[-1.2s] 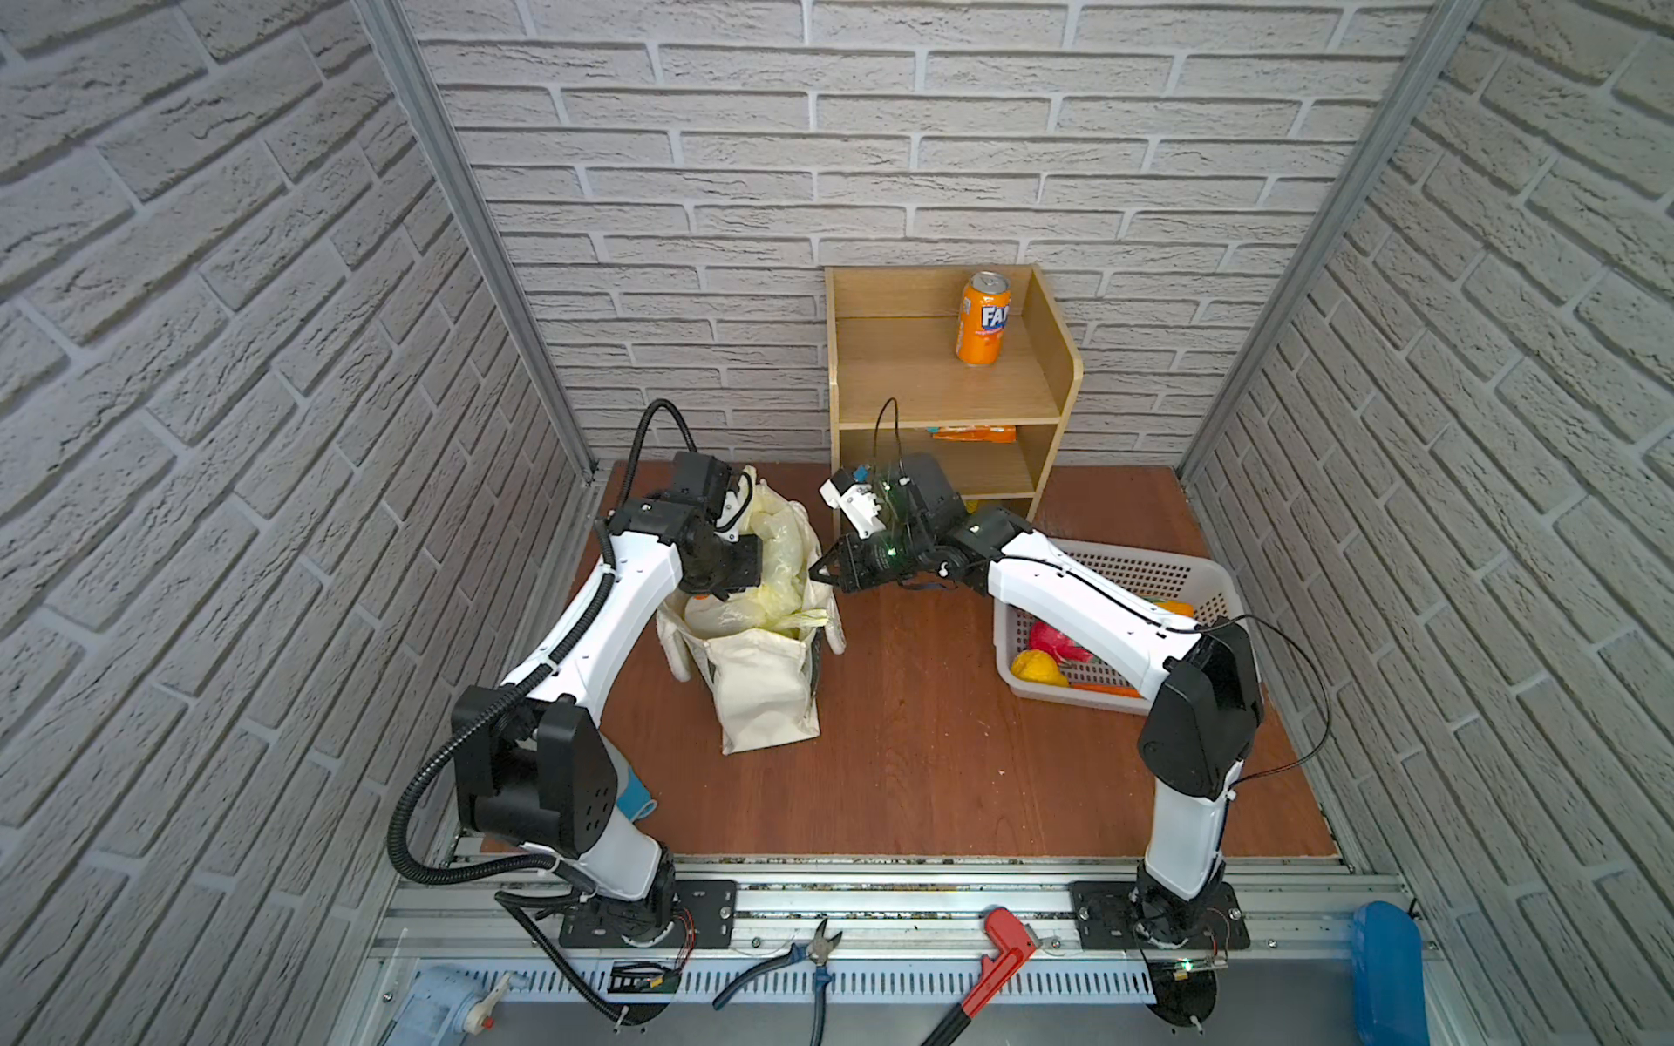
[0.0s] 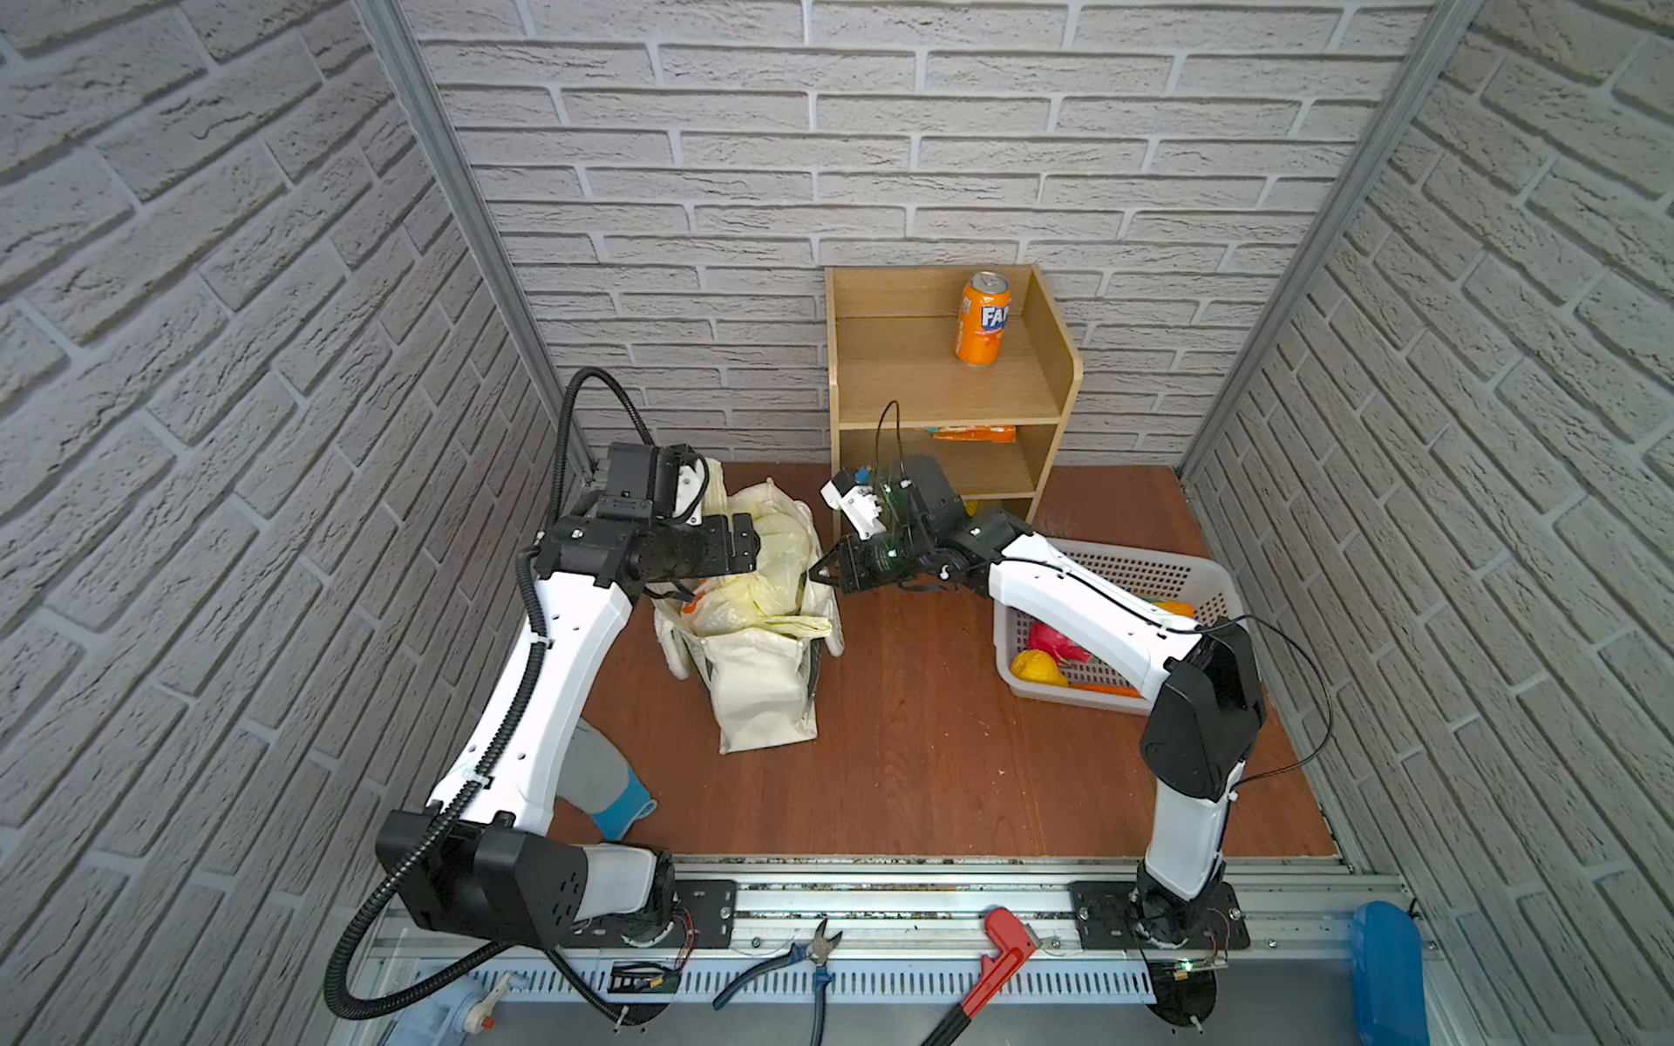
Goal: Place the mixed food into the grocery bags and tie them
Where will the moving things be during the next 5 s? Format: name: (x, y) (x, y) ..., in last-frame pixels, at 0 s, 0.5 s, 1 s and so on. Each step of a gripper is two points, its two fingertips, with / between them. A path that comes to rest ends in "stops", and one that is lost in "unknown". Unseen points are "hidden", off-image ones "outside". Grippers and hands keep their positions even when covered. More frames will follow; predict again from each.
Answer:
cream canvas tote bag: (751, 628) (751, 628) (767, 623) (789, 626) (810, 632) (820, 626) stops
pale yellow plastic bag: (753, 567) (753, 567) (764, 569) (781, 575) (808, 585) (828, 587) stops
robot's left gripper: (690, 551)/(757, 544) (599, 573)/(657, 553) (684, 560)/(686, 559) (780, 573)/(781, 573) (807, 570)/(808, 570) (814, 562)/(837, 559) (768, 533)/(831, 527) (689, 509)/(757, 497) (571, 548)/(645, 522) (576, 619)/(646, 598) (592, 645)/(657, 627)
robot's right gripper: (814, 572)/(815, 572) (814, 572)/(815, 572) (815, 572)/(816, 572) (784, 587)/(786, 587) (809, 594)/(810, 594) (825, 589)/(843, 587) (850, 568)/(888, 562) (923, 534)/(969, 533) (1057, 539)/(1124, 552) (1088, 584)/(1156, 596) (1078, 605)/(1144, 615)

